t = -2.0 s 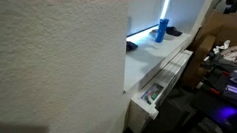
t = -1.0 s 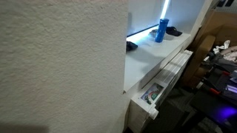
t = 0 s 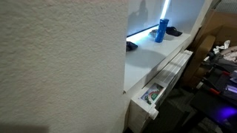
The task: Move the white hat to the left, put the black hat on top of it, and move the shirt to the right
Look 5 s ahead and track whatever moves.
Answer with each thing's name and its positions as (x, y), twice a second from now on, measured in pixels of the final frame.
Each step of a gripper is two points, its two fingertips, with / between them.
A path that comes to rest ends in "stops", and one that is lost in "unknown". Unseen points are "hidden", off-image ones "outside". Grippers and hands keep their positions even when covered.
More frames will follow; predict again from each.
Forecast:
gripper: outside outside outside outside outside (181, 8)/(172, 4) (178, 20)/(168, 18) (175, 24)/(166, 22) (172, 24)/(164, 22) (174, 26)/(165, 25) (172, 27)/(164, 25)

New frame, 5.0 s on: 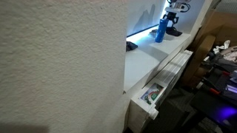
gripper: (172, 27)/(164, 25) (172, 28)/(164, 26) (172, 30)/(164, 29) (169, 30)/(162, 28) (172, 31)/(164, 30) (172, 32)/(164, 31) (171, 32)/(164, 31) (173, 33)/(165, 33) (167, 34)/(160, 32) (167, 34)/(161, 32) (164, 34)/(162, 33)

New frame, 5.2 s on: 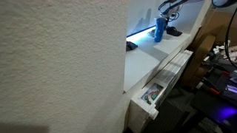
light gray-white cap: (157, 33) (166, 23) (175, 14) (173, 8) (160, 8) (148, 15) (143, 24) (147, 27) (151, 27) (151, 39) (150, 47)
black cap: (173, 31) (174, 29) (175, 27) (174, 31) stops
blue bottle: (160, 30) (153, 34) (147, 39) (144, 40) stops
gripper: (163, 33)/(162, 33) (161, 27)/(161, 27) (180, 9)/(180, 9) (181, 1)/(180, 1) (163, 1)/(163, 1) (151, 5)/(151, 5) (147, 20)/(146, 20) (152, 20)/(151, 20) (156, 21)/(155, 21) (158, 21)/(157, 22) (160, 20)/(156, 21)

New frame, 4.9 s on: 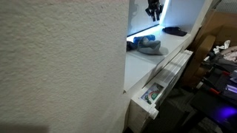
gripper: (158, 21)/(155, 22) (172, 18)/(163, 18) (181, 23)/(171, 22) (183, 23)/(174, 21) (183, 22)/(175, 20) (179, 26)/(174, 22) (181, 27)/(177, 23) (182, 28)/(177, 24) (181, 30)/(175, 27) stops

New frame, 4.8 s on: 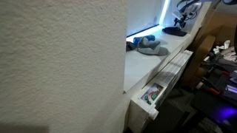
gripper: (179, 30)/(175, 26) (181, 30)/(176, 27) (180, 30)/(176, 28) (180, 30)/(176, 28) (180, 29)/(175, 25) (178, 29)/(174, 25) (181, 30)/(177, 27) (180, 31)/(176, 28) (177, 33)/(171, 31) (174, 31)/(169, 27) (173, 31)/(170, 25)

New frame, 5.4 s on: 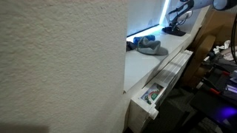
black cap: (174, 31) (174, 31) (173, 31) (169, 28) (160, 16) (152, 5) (145, 8) (140, 25) (137, 31) (142, 38) (146, 45)
gripper: (172, 31)/(170, 26) (174, 31)/(172, 25) (174, 30)/(173, 28) (170, 28)/(170, 28) (159, 13)/(159, 13) outside outside (146, 22)/(146, 22) (139, 24)/(138, 24) (137, 25)/(137, 25) (150, 33)/(150, 33)

